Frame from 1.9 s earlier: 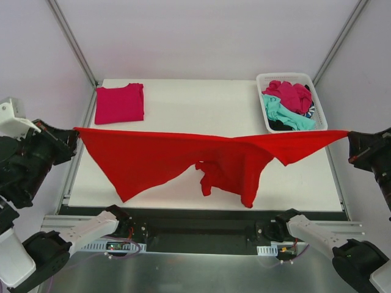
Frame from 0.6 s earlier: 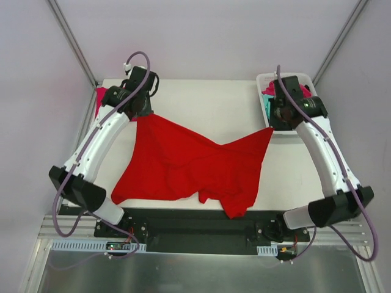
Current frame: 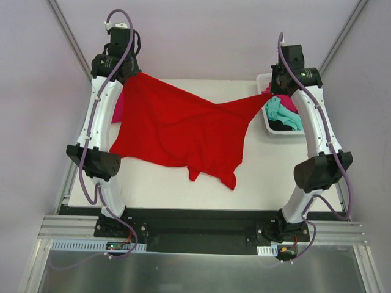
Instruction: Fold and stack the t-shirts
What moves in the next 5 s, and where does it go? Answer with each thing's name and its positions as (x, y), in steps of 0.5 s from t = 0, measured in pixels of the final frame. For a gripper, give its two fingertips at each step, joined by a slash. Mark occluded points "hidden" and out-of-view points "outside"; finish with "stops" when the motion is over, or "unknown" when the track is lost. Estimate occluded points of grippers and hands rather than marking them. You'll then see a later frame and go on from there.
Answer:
red t-shirt: (183, 128) (192, 123) (192, 143) (191, 158) (191, 153) (192, 152) (191, 147) (190, 143) stops
robot's left gripper: (127, 70)/(128, 70) (123, 78)/(124, 78) (91, 116)/(91, 116) (95, 101)/(96, 100) (116, 94)/(117, 94) (136, 87)/(137, 87) (141, 79)/(141, 79) (134, 83)/(141, 82) (127, 90)/(149, 87) (127, 134)/(151, 131) (125, 156)/(148, 152)
robot's right gripper: (278, 90)/(278, 90) (282, 84)/(282, 84) (334, 120)/(334, 120) (320, 101)/(320, 101) (302, 99)/(302, 99) (278, 99)/(278, 99) (268, 95)/(268, 95) (278, 89)/(280, 89) (258, 93)/(271, 94) (247, 141)/(256, 140) (245, 172)/(253, 172)

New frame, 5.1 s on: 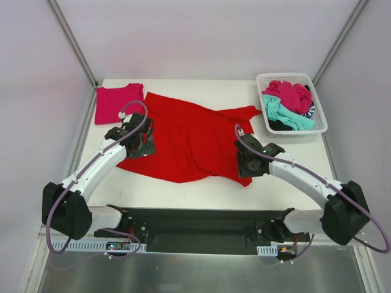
robot's left gripper: (125, 157)/(147, 152) (129, 156)/(148, 153) (135, 158)/(145, 156) (135, 158)/(147, 156) (118, 153)/(133, 147) (119, 152)/(134, 147) stops
robot's right gripper: (242, 176)/(250, 175) (236, 177)/(244, 177) (236, 179)/(244, 179) (224, 185)/(232, 182) (219, 185)/(225, 182) (220, 171)/(223, 168) (222, 171)/(225, 168) (215, 177)/(217, 174) (218, 173)/(221, 170) (219, 173)/(220, 173) (221, 175)/(221, 175)

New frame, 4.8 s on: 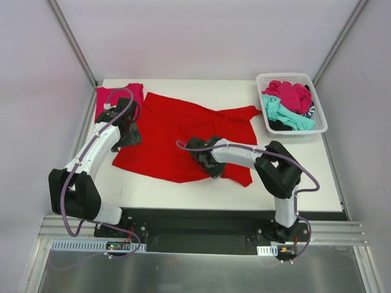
red t-shirt: (190, 142) (195, 156) (198, 163) (199, 164) (199, 165) (199, 165) (199, 163) (199, 161) (205, 167) (208, 173) (208, 174)
robot's left gripper: (118, 149)/(133, 144) (118, 149)/(134, 144) (124, 150)/(139, 145) (129, 149)/(145, 146) (126, 153)/(142, 150) (125, 154)/(141, 151) (124, 154)/(140, 151) (124, 154)/(140, 151) (124, 154)/(140, 151) (125, 154)/(141, 151) (135, 145)/(151, 143)
robot's right gripper: (220, 175)/(220, 175) (230, 174)/(230, 174) (236, 187)/(238, 185) (217, 192)/(222, 186) (227, 210)/(232, 205) (225, 209)/(229, 204) (227, 195)/(227, 194) (227, 185)/(227, 185) (246, 190)/(246, 190) (233, 211)/(240, 203) (236, 164)/(243, 162)

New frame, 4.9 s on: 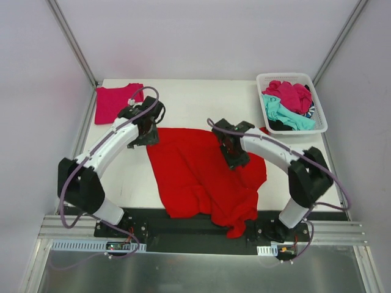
white laundry basket with clothes: (291, 104) (291, 104) (293, 104) (299, 103) (306, 102) stops
robot's left gripper: (133, 146)/(149, 144) (141, 131)/(155, 129) (143, 137)/(157, 135) (144, 139)/(158, 137) (144, 139)/(158, 137) (144, 139)/(158, 137) (144, 138)/(158, 137) (141, 134)/(155, 133) stops
robot's right gripper: (236, 170)/(242, 167) (253, 139)/(259, 139) (254, 143)/(258, 142) (255, 144)/(259, 144) (258, 142)/(263, 143) (255, 143)/(259, 142) (253, 149)/(257, 149) (243, 135)/(248, 132) (249, 145)/(252, 143) stops

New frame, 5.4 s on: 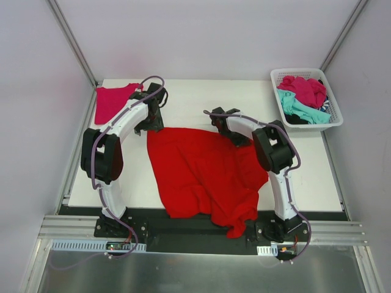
red t-shirt: (209, 174) (209, 174) (209, 175) (208, 178) (208, 180) (207, 181) (207, 181) (207, 179) (205, 172) (199, 165) (193, 170)
robot's left gripper: (140, 133)/(154, 131) (140, 134)/(155, 132) (141, 137)/(156, 135) (150, 130)/(164, 130) (152, 131)/(164, 131) (159, 125)/(169, 124) (163, 129)/(170, 129) (164, 133)/(165, 133) (150, 109)/(151, 109) (123, 109)/(124, 108) (121, 105)/(121, 105)
robot's right gripper: (251, 143)/(251, 143) (248, 134)/(248, 134) (246, 144)/(246, 144) (246, 148)/(246, 148) (248, 152)/(248, 152) (244, 158)/(244, 158) (244, 159)/(244, 159) (243, 159)/(243, 159) (250, 149)/(250, 149) (276, 119)/(276, 119) (303, 109)/(303, 109)

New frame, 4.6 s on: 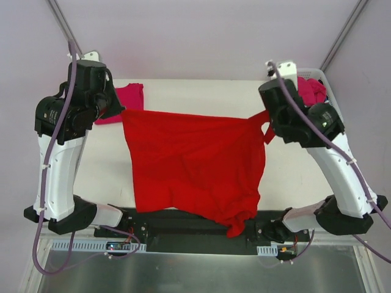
red t-shirt: (197, 163) (191, 172) (185, 180) stops
robot's left gripper: (118, 104)/(119, 104) (118, 105)/(119, 105) (124, 115)/(125, 115) (127, 125)/(128, 125) (128, 131)/(128, 131) (125, 131)/(125, 130) stops
robot's right gripper: (284, 107)/(284, 107) (305, 112)/(305, 112) (266, 145)/(273, 144) (213, 158)/(220, 154) (194, 154)/(197, 152) (189, 154)/(193, 154) (185, 156)/(188, 156) (188, 158)/(191, 158) (184, 162)/(188, 162) (182, 164)/(187, 164) (187, 164)/(192, 163)

